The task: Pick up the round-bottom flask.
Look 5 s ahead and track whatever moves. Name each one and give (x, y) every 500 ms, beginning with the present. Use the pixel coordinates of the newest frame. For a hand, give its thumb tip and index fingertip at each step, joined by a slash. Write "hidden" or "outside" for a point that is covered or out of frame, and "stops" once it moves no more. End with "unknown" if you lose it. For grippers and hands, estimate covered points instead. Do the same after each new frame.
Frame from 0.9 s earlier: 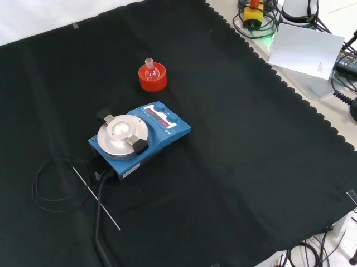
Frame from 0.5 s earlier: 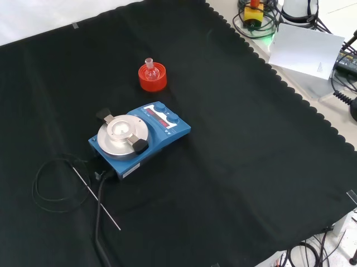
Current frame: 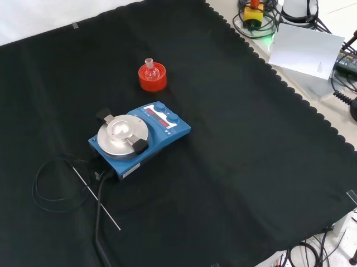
white five-fingered robot hand: outside outside (152, 6)/(130, 1) (158, 36)/(135, 31) (162, 53)/(139, 48) (161, 60)/(138, 55) (158, 63)/(136, 58) (155, 64)/(135, 59) (155, 65)/(135, 61) stops

